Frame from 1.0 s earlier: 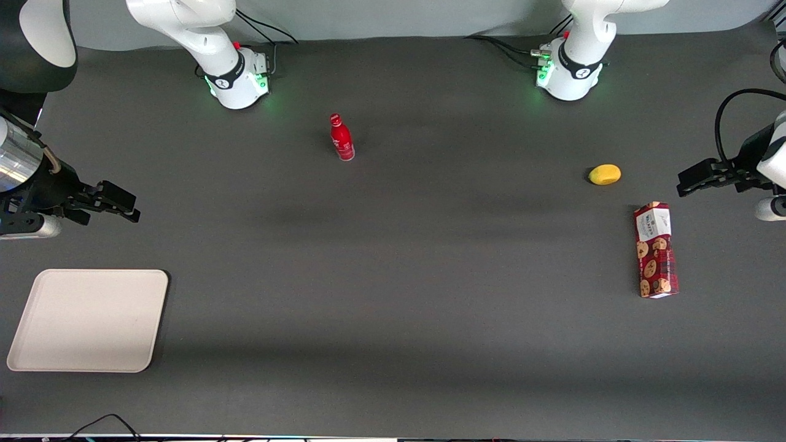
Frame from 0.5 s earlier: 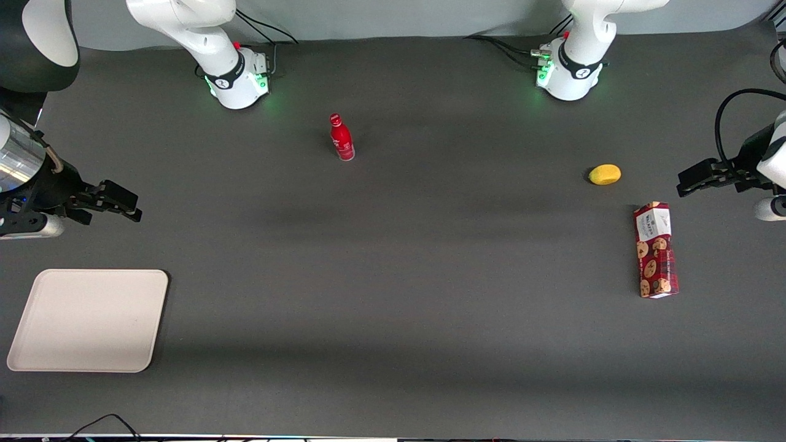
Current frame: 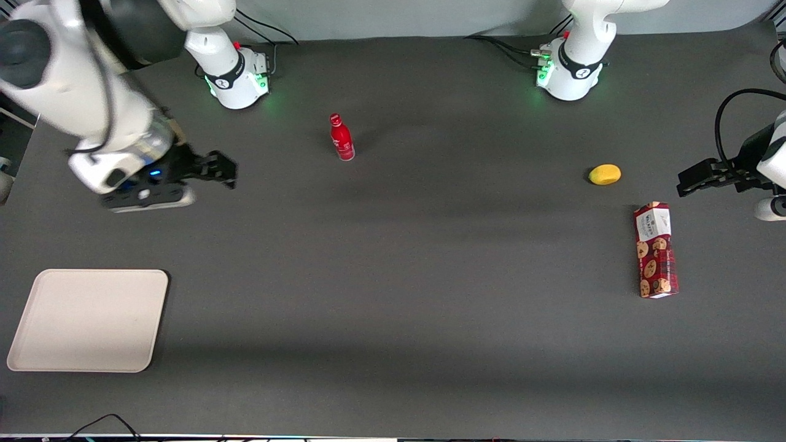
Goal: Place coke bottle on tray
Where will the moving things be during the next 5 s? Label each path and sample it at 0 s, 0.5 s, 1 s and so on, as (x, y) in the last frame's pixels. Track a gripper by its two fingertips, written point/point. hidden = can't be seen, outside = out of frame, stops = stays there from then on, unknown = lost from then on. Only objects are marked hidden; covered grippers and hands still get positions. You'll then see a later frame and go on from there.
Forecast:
red coke bottle: (341, 139) (341, 139) (341, 139) (341, 139) (341, 139) (344, 139) (333, 143) (280, 156) (184, 176) (89, 199) (18, 228)
gripper: (187, 189)/(232, 185) (296, 145)/(335, 141) (325, 126)/(359, 122) (319, 127)/(352, 123) (324, 125)/(352, 123) (334, 126)/(345, 125) (329, 128)/(340, 128) (273, 142)/(286, 140) (168, 169)/(181, 164) (52, 185)/(66, 177) outside

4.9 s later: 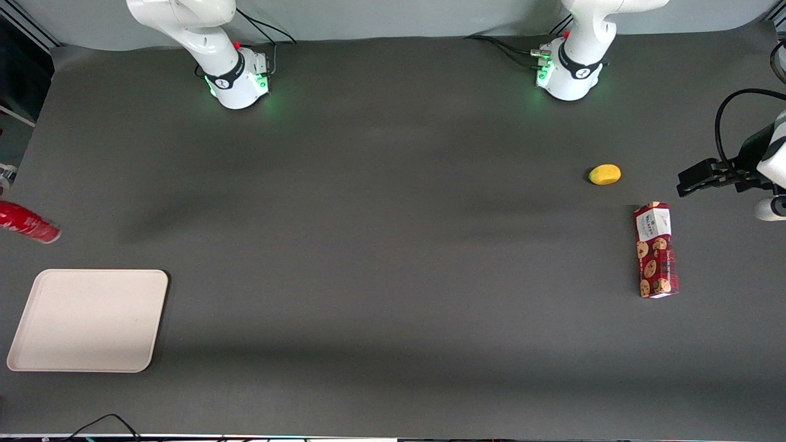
red coke bottle: (23, 220) (4, 248) (1, 260) (7, 283) (13, 293) (22, 295) stops
gripper: outside outside outside outside outside outside outside outside outside outside/(18, 239) (63, 219)/(108, 210)

